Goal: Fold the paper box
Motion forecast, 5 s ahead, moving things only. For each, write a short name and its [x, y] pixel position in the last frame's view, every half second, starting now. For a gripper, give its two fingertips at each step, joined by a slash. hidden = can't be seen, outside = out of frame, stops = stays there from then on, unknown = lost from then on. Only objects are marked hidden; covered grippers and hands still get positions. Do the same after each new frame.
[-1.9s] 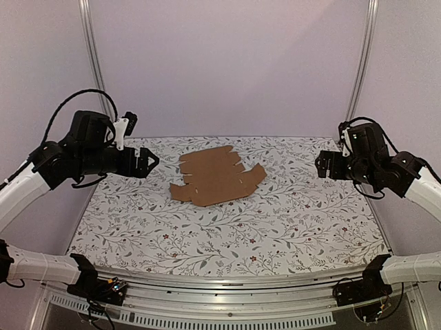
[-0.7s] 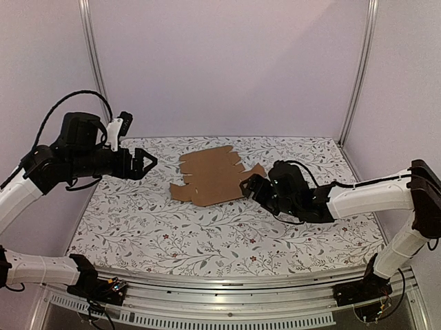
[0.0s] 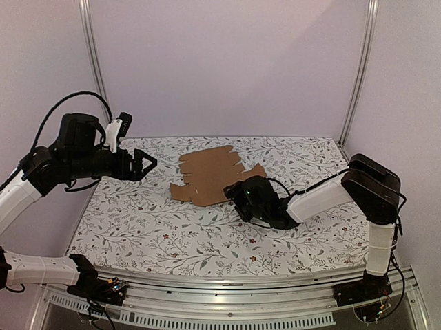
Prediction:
brown cardboard box blank: [215, 177] [215, 177] [215, 177] [215, 176] [216, 175] [210, 175] [204, 183] [217, 194] [220, 210] [217, 216] [213, 214]
robot's left gripper: [133, 159]/[156, 163] [131, 158]/[154, 162] [130, 158]/[154, 161] [131, 157]/[154, 161] [131, 157]/[154, 161] [127, 156]/[151, 159] [125, 148]/[148, 151] [137, 148]/[160, 152] [156, 155]/[173, 163] [168, 154]/[183, 167] [177, 160]/[183, 167]
robot's right gripper: [225, 189]/[236, 205] [219, 189]/[227, 205] [216, 189]/[223, 202] [221, 196]/[222, 198] [226, 195]/[226, 195] [227, 188]/[227, 188] [236, 186]/[236, 186] [261, 183]/[261, 183] [264, 194]/[264, 194] [258, 194]/[258, 194] [253, 192]/[253, 192]

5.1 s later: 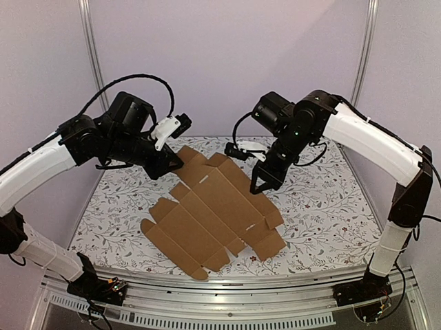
brown cardboard box blank: [212, 214] [216, 212] [215, 201] [215, 197] [216, 197] [217, 199] [218, 202] [220, 208] [223, 219] [225, 222] [222, 224]
robot's left gripper: [178, 161]/[182, 166] [180, 165]/[181, 165] [166, 169]/[166, 169] [165, 177]/[166, 177] [165, 176]/[165, 176] [166, 178]/[166, 178] [165, 179]/[165, 179] [164, 178]/[167, 180] [159, 175]/[174, 183] [154, 182]/[172, 188] [151, 192]/[169, 194]
robot's right gripper: [253, 192]/[253, 192] [252, 193]/[254, 189] [263, 171]/[274, 153] [253, 154]/[260, 132] [239, 161]/[241, 138] [239, 161]/[239, 145] [240, 159]/[240, 155] [240, 161]/[240, 161] [240, 175]/[240, 175] [239, 180]/[239, 180] [234, 185]/[234, 185]

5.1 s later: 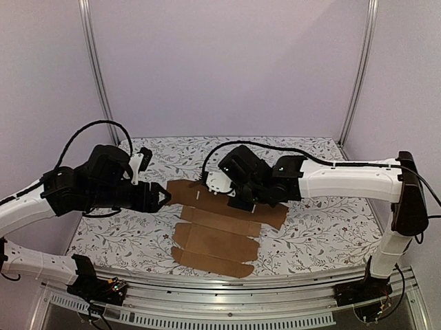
brown cardboard box blank: [221, 224] [219, 231] [216, 242] [215, 246] [215, 247] [214, 248] [213, 251] [212, 252] [212, 252] [213, 250] [213, 237]
robot's left gripper: [152, 195]/[170, 197] [161, 211]/[177, 211] [173, 216]/[187, 215] [172, 222]/[184, 221] [172, 233]/[184, 231] [181, 229]/[186, 227] [184, 227]/[186, 227] [188, 229]/[189, 229] [189, 230]/[189, 230] [181, 219]/[182, 219] [168, 204]/[169, 203]
robot's right gripper: [232, 188]/[232, 188] [230, 193]/[230, 193] [227, 207]/[227, 207] [226, 210]/[226, 210] [226, 210]/[226, 210] [226, 211]/[226, 211] [221, 214]/[221, 214] [221, 214]/[221, 214] [221, 214]/[221, 214] [224, 214]/[224, 214] [219, 203]/[219, 203]

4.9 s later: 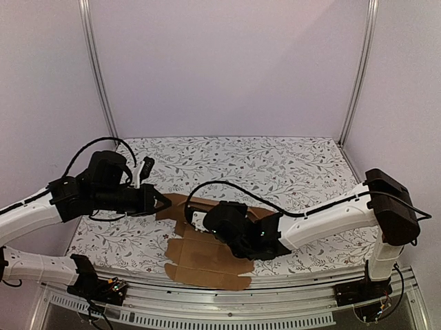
brown cardboard box blank: [214, 239] [214, 235] [215, 237] [215, 238] [215, 238] [215, 242] [217, 246] [219, 247] [220, 248] stops
robot's left gripper: [170, 205]/[171, 204] [161, 207]/[162, 206] [171, 212]/[171, 212] [180, 218]/[180, 218] [181, 218]/[181, 218] [157, 215]/[158, 215] [147, 220]/[147, 220] [169, 221]/[169, 221] [177, 228]/[177, 228] [180, 232]/[181, 232] [179, 238]/[183, 238]
robot's right gripper: [221, 205]/[221, 205] [215, 210]/[215, 210] [213, 209]/[213, 209] [213, 209]/[213, 209] [213, 210]/[213, 210] [215, 213]/[215, 213] [216, 218]/[216, 218] [215, 218]/[215, 218] [215, 218]/[215, 218] [214, 221]/[214, 221] [214, 222]/[214, 222]

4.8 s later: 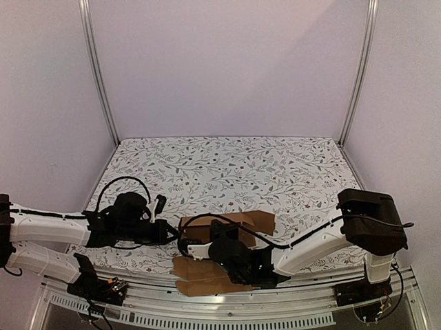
brown cardboard box blank: [221, 250] [222, 251] [223, 250] [224, 245] [226, 240] [227, 239] [229, 240] [233, 241] [232, 242] [231, 242] [227, 242]
robot's left gripper: [179, 235]/[180, 235] [179, 240]/[186, 241] [182, 239]/[191, 241] [185, 233]/[197, 237] [183, 226]/[196, 230] [184, 225]/[197, 230] [188, 223]/[204, 230] [196, 222]/[209, 227] [202, 221]/[209, 224] [205, 220]/[209, 222] [199, 217]/[208, 222]
robot's right gripper: [214, 221]/[214, 221] [217, 222]/[217, 222] [218, 221]/[218, 221] [218, 217]/[218, 217] [221, 212]/[221, 212] [223, 215]/[223, 215] [227, 215]/[227, 215] [230, 215]/[230, 215] [232, 216]/[232, 214] [232, 217]/[233, 214] [229, 213]/[229, 213]

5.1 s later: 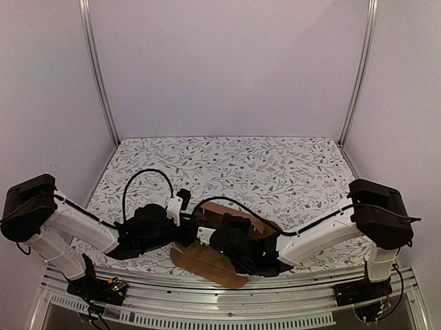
brown cardboard box blank: [225, 243] [221, 240] [220, 240] [222, 241] [223, 243] [225, 244] [227, 249] [229, 253] stops
robot's left gripper: [197, 218]/[206, 223] [188, 222]/[200, 228] [170, 213]/[181, 217] [158, 203]/[162, 203] [187, 200]/[188, 200] [193, 211]/[193, 211] [196, 221]/[196, 221] [195, 226]/[196, 226] [193, 228]/[195, 229] [189, 232]/[195, 236] [186, 229]/[195, 234]
robot's right gripper: [227, 213]/[227, 213] [227, 210]/[228, 210] [227, 210]/[227, 210] [229, 213]/[229, 213] [229, 214]/[229, 213] [229, 214]/[229, 214] [227, 218]/[227, 218] [229, 223]/[229, 223] stops

